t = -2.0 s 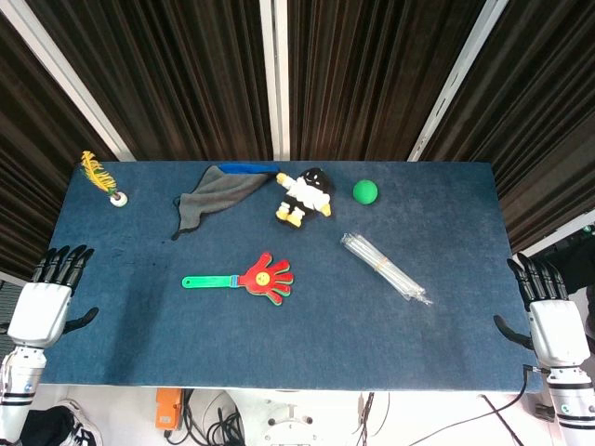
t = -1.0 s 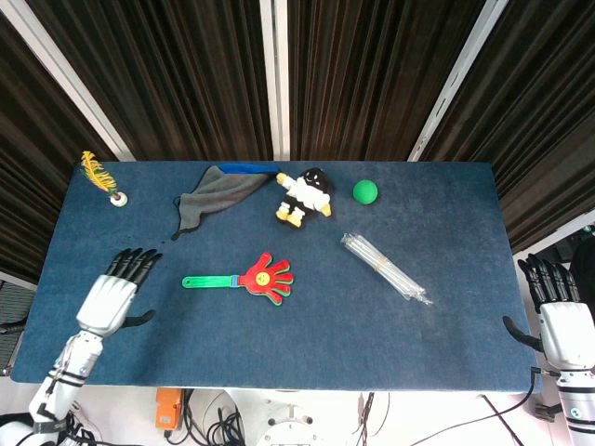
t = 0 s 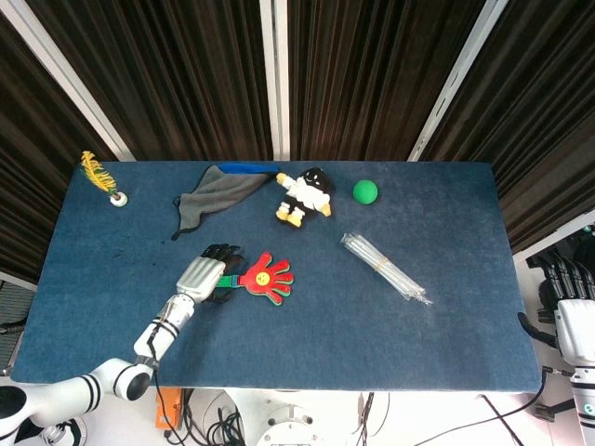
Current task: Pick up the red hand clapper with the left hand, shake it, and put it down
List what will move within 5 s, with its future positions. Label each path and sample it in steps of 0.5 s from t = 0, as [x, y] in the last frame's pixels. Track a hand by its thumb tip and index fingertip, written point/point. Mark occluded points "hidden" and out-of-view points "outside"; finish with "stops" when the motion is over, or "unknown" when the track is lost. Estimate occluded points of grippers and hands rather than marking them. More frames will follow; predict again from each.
red hand clapper with green handle: [249, 280] [249, 280] [248, 276] [244, 267] [244, 274] [240, 276] [234, 268] [215, 239] [187, 224] [209, 259] [157, 203]
left robot hand: [231, 295]/[244, 258] [236, 293]/[249, 265] [236, 289]/[245, 267] [232, 282]/[241, 266] [234, 282]/[241, 257] [226, 281]/[227, 263] [221, 275]/[222, 258] [203, 255]/[203, 234] [174, 241]/[175, 216] [194, 263]/[205, 251] [173, 233]/[178, 221]

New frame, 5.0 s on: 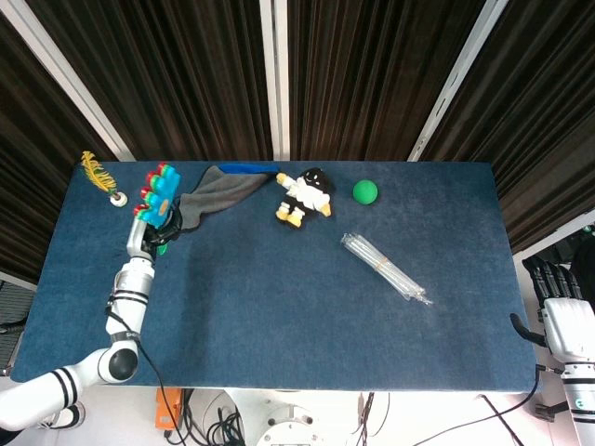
red hand clapper with green handle: [157, 203] [169, 215] [184, 245] [147, 206] [169, 224] [216, 280] [190, 232] [185, 233] [211, 277] [204, 249] [231, 261]
left robot hand: [173, 233]/[178, 221] [174, 238]/[179, 224] [178, 254]/[185, 242] [161, 235]/[165, 223] [176, 247]/[179, 235] [204, 284]/[211, 274] [191, 257]/[194, 241] [192, 258]/[198, 245] [198, 284]/[206, 271] [197, 270]/[195, 254] [219, 276]/[222, 256]

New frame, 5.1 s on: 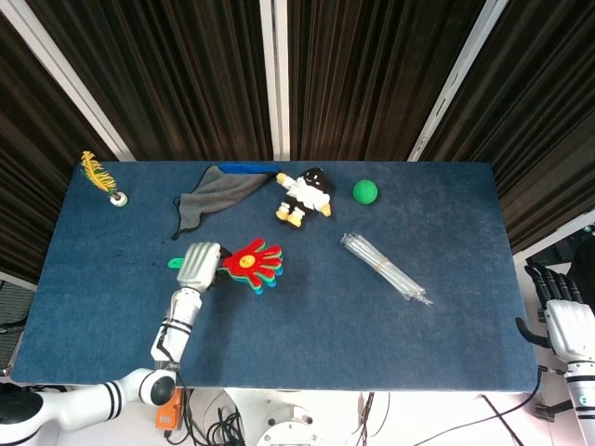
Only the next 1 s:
red hand clapper with green handle: [238, 265] [255, 284] [255, 284]
left robot hand: [224, 278]/[229, 257] [237, 290]/[256, 233] [187, 289]/[200, 238]

